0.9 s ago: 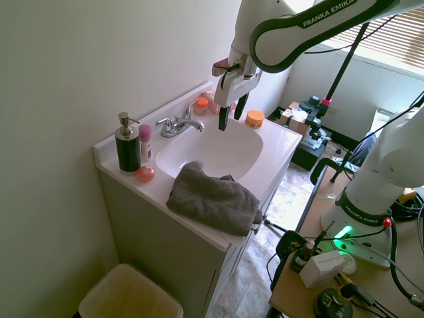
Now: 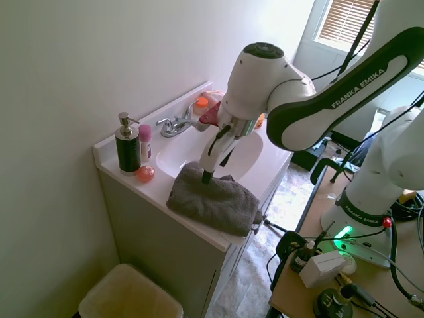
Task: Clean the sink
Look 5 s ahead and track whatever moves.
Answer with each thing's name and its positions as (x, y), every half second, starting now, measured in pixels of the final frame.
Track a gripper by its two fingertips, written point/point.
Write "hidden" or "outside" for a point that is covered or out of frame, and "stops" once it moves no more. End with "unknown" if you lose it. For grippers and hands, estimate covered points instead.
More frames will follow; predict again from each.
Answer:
gray towel: (214, 200) (215, 200) (216, 199) (217, 198) (216, 197) (210, 191) (205, 183) (212, 178) (223, 168) (229, 154) (223, 152)
gripper: (222, 164)/(207, 181) (223, 184)/(209, 202) (224, 185)/(210, 203) (222, 188)/(212, 201) (220, 190)/(215, 194) (215, 182)/(210, 184) (206, 180)/(201, 181) (216, 177)/(211, 179) (228, 165)/(225, 167) (232, 149)/(229, 151) (223, 148)/(220, 150)

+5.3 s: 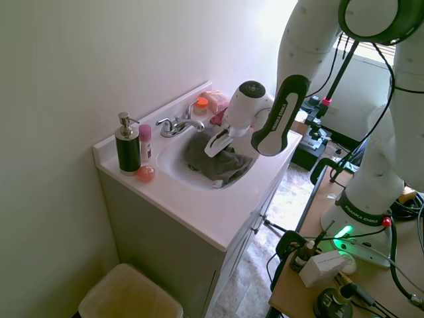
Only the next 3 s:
gray towel: (217, 157) (205, 170) (201, 178) (198, 180) (220, 185) (219, 198) (216, 204)
gripper: (219, 154)/(216, 156) (210, 170)/(206, 172) (203, 183)/(198, 184) (200, 170)/(195, 171) (223, 173)/(219, 175) (220, 191)/(217, 195) (222, 184)/(215, 192)

